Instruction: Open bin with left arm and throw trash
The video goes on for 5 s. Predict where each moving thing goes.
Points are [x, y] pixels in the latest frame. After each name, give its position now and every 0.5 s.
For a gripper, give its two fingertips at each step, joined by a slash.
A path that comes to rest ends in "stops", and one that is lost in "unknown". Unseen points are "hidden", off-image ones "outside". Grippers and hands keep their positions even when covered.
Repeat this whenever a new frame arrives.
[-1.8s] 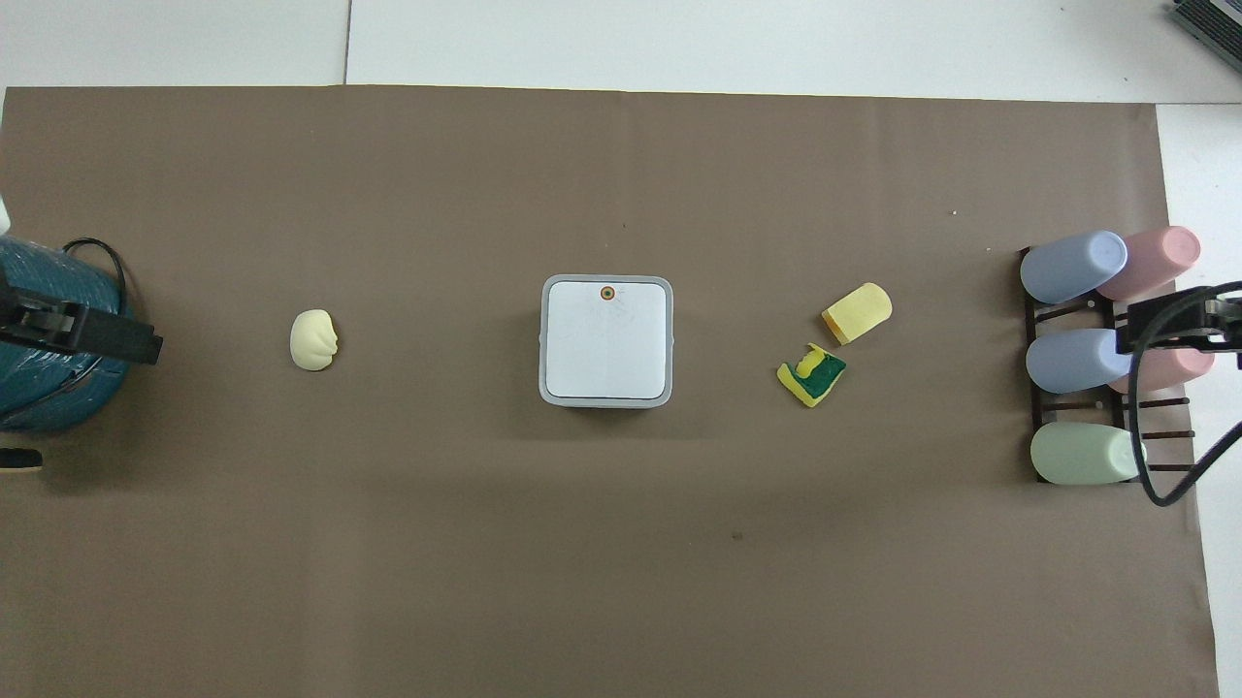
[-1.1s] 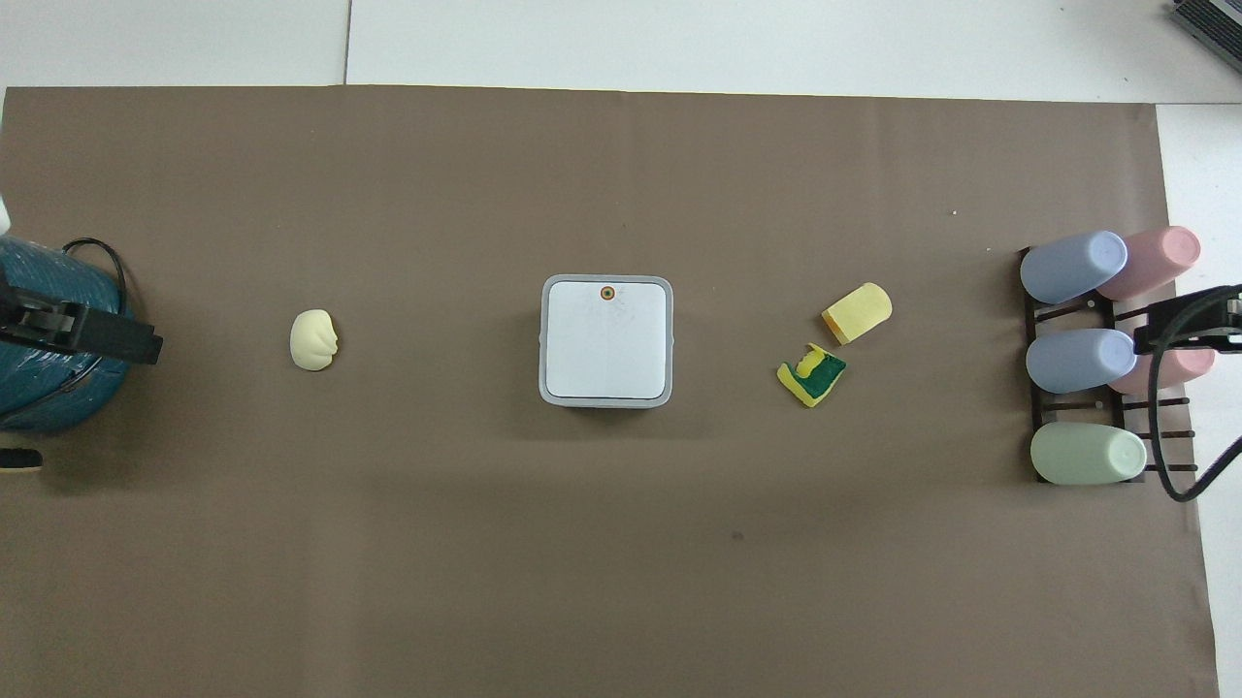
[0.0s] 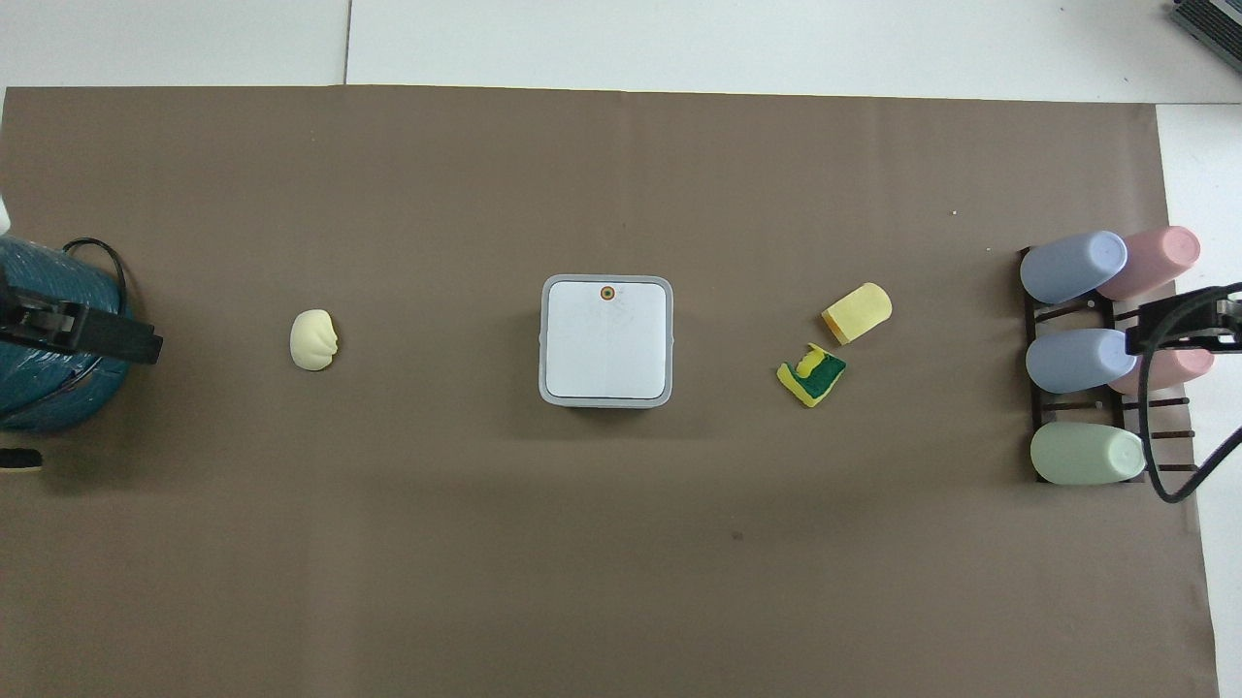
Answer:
yellow bread chunk: [856, 312] [856, 312] [856, 312] [856, 312] [856, 312] [856, 312] [856, 313] [865, 313] [904, 298] [965, 298] [985, 311]
robot's left gripper: [145, 347]/[33, 327] [145, 347]/[33, 327] [145, 347]/[33, 327] [146, 347]/[33, 326] [131, 345]/[17, 326] [122, 342]/[8, 324] [115, 341]/[0, 325] [114, 342]/outside [118, 330]/[1, 311] [311, 297]/[204, 267] [543, 290]/[455, 279]
robot's right gripper: outside/[1137, 342] [1192, 340]/[1086, 328] [1079, 310]/[989, 297] [969, 289]/[896, 271] [909, 295]/[845, 274] [904, 316]/[841, 295] [894, 321]/[837, 300] [868, 307]/[857, 303] [904, 279]/[895, 275] [972, 270]/[962, 267] [1006, 299]/[996, 295]

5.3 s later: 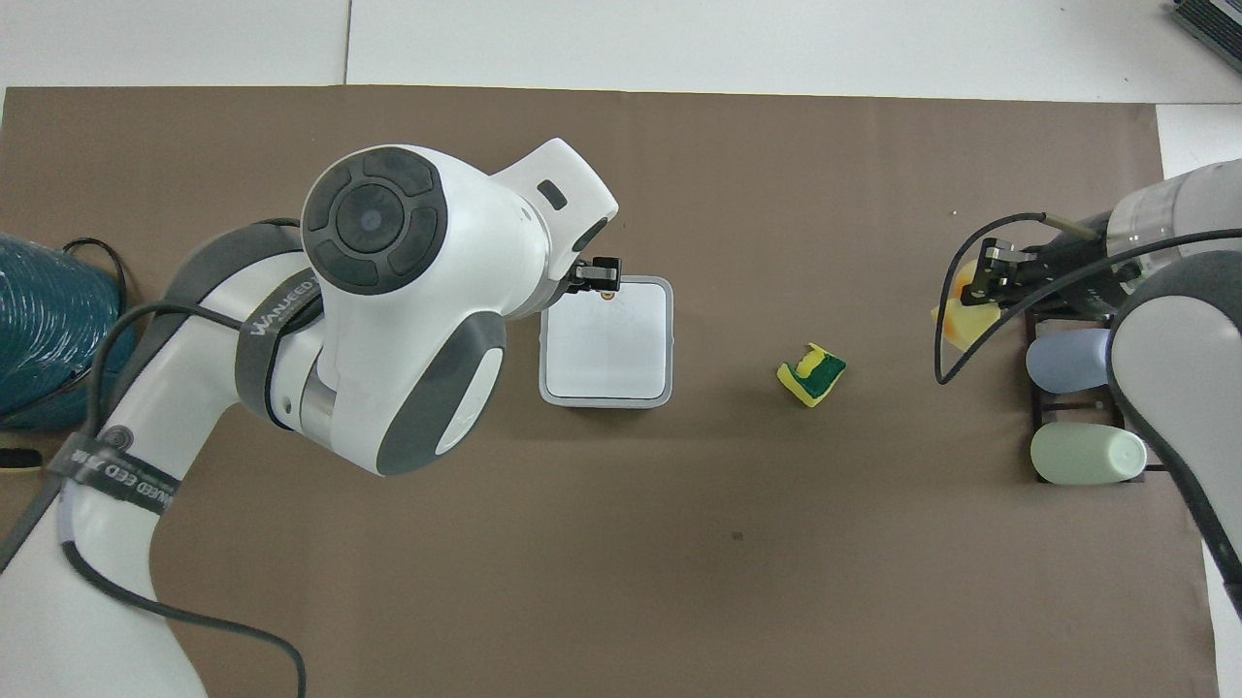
white bin lid: [605, 339] [605, 339] [605, 339] [605, 361] [605, 380] stops
yellow bread chunk: [968, 316] [943, 328] [935, 335] [881, 324] [728, 306] [630, 310] [615, 326] [621, 328] [604, 328] stops
robot's left gripper: [590, 274]/[542, 271] [594, 291]/[593, 291] [607, 296]/[606, 296] [569, 351]/[568, 351] [453, 360]/[452, 360] [342, 290]/[330, 290] [327, 270]/[250, 268] [302, 276]/[223, 270] [317, 282]/[245, 276] [329, 307]/[263, 303] [312, 321]/[294, 321]
robot's right gripper: [975, 301]/[965, 297] [946, 314]/[936, 309] [942, 322]/[932, 318] [893, 311]/[884, 306] [744, 295]/[737, 287] [645, 303]/[640, 294] [624, 328]/[604, 292] [634, 334]/[597, 266] [641, 327]/[598, 262] [787, 293]/[727, 244] [849, 336]/[785, 344]

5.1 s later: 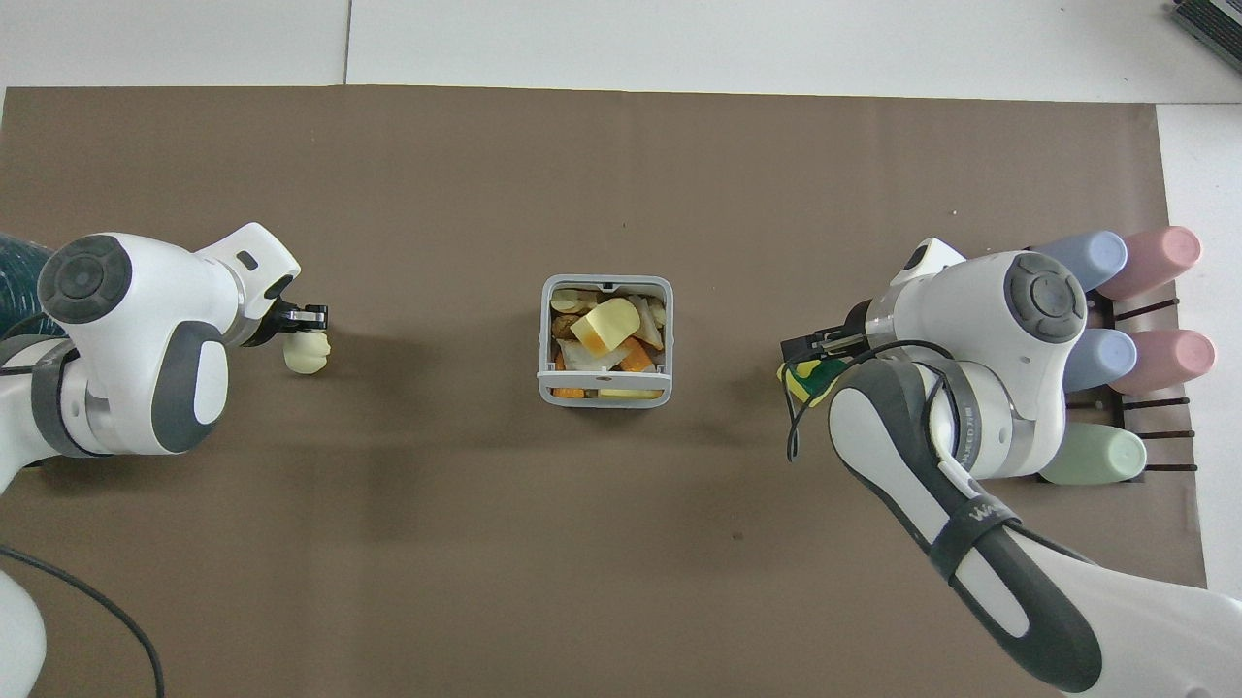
yellow and green sponge scrap: [811, 374] [811, 374] [824, 372] [833, 353] [803, 332] [727, 308] [644, 289] [623, 321] [627, 337] [639, 355] [639, 355]
cream dumpling-like lump: [307, 345] [324, 304] [442, 306] [551, 321] [576, 320] stops
robot's left gripper: [310, 321]/[295, 321] [323, 275]/[315, 275] [445, 267]/[437, 268] [578, 285]/[570, 286] [619, 291]/[553, 300] [538, 315]/[453, 312] [390, 293]/[297, 282] [274, 280]/[172, 268] [193, 279]/[82, 269] [197, 291]/[87, 281] [198, 292]/[88, 282]
robot's right gripper: [851, 337]/[788, 349] [849, 356]/[797, 377] [821, 371]/[816, 373] [849, 328]/[845, 327] [831, 317]/[827, 316] [736, 294]/[733, 292] [639, 284]/[636, 282] [634, 316]/[624, 308] [652, 334]/[611, 300] [658, 317]/[607, 276] [814, 235]/[742, 207]

